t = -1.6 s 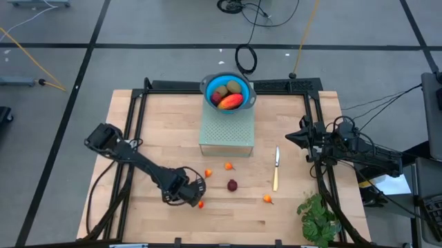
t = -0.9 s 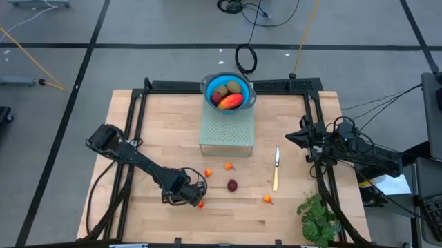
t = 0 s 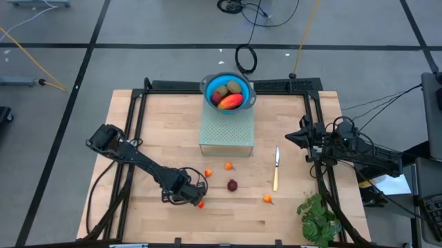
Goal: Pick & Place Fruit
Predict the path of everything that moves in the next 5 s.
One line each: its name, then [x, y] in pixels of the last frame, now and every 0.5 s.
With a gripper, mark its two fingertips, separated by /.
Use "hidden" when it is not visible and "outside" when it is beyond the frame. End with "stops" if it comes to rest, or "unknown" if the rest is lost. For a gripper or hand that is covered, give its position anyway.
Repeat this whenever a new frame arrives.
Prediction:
small orange pepper: hidden hidden hidden [200, 149] [203, 133] [205, 127] [204, 115] [203, 105] [201, 95] [199, 85] [196, 78]
robot's left gripper: [186, 198]/[192, 197] [190, 195]/[194, 195] [196, 180]/[199, 180] [201, 152]/[203, 152] [206, 134]/[207, 134] [207, 128]/[208, 129] [206, 114]/[207, 118] [207, 103]/[208, 108] [205, 94]/[207, 99] [200, 82]/[203, 86] [197, 76]/[199, 79]

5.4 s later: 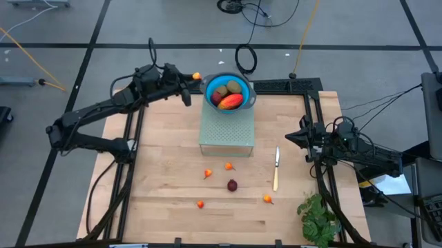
small orange pepper: [196, 76] [202, 76] [209, 76] [215, 76] [220, 79] [224, 84] stops
robot's left gripper: [199, 76]/[201, 79] [205, 77]/[207, 79] [214, 71]/[216, 75] [218, 77]/[220, 80] [222, 84]/[224, 87] [225, 85]/[226, 88] [224, 83]/[226, 86] [223, 83]/[225, 86] [222, 82]/[225, 85] [223, 85]/[226, 87] [223, 85]/[226, 88]

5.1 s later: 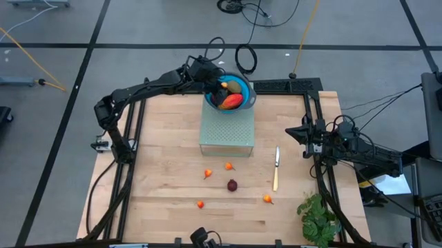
robot's left gripper: [222, 83]/[227, 88] [217, 75]/[225, 83] [204, 65]/[211, 71] [198, 68]/[201, 71] [191, 84]/[191, 84] [184, 92]/[185, 92] [177, 102]/[177, 102] [171, 108]/[171, 108] [165, 112]/[165, 112] [161, 117]/[161, 117] [155, 120]/[155, 121]
robot's right gripper: [285, 130]/[285, 130] [285, 130]/[285, 130] [285, 131]/[285, 131] [285, 131]/[285, 131] [285, 131]/[285, 131] [286, 130]/[286, 130] [281, 127]/[281, 127] [274, 127]/[274, 127] [270, 127]/[270, 127] [257, 140]/[257, 140] [238, 163]/[238, 162]

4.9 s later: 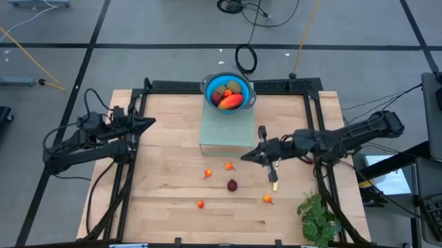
robot's left gripper: [156, 119]/[156, 119] [154, 123]/[154, 124] [159, 126]/[159, 126] [162, 129]/[162, 129] stops
robot's right gripper: [241, 158]/[241, 158] [227, 180]/[227, 180] [227, 189]/[227, 186] [227, 204]/[226, 198] [232, 199]/[229, 190] [232, 196]/[229, 186] [232, 196]/[229, 186] [232, 197]/[228, 184] [235, 198]/[230, 181] [234, 198]/[230, 181] [234, 195]/[229, 178]

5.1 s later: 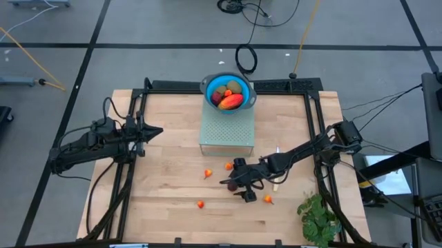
dark red plum: [232, 185] [232, 185] [232, 185] [232, 185] [235, 184] [237, 175] [239, 166] [240, 163] [240, 158] [240, 137] [241, 119]
robot's right gripper: [233, 194]/[229, 178] [233, 193]/[229, 177] [231, 196]/[227, 180] [231, 194]/[228, 181] [232, 191]/[230, 180] [231, 183]/[229, 172] [235, 172]/[234, 160] [237, 169]/[236, 158] [236, 165]/[235, 154] [234, 141]/[236, 131] [235, 121]/[237, 116]

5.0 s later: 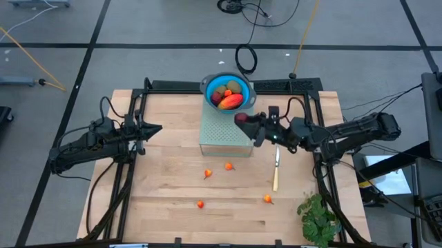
dark red plum: [241, 119] [242, 114] [240, 128] [239, 136] [240, 123] [241, 109] [243, 94] [235, 84] [227, 84] [226, 87] [227, 92]
robot's right gripper: [235, 121]/[237, 116] [237, 114]/[236, 114] [233, 131]/[233, 123] [235, 149]/[232, 135] [243, 159]/[237, 145] [235, 126]/[234, 114] [237, 99]/[239, 89] [230, 88]/[234, 78] [222, 87]/[225, 78] [220, 96]/[224, 88] [223, 98]/[226, 90]

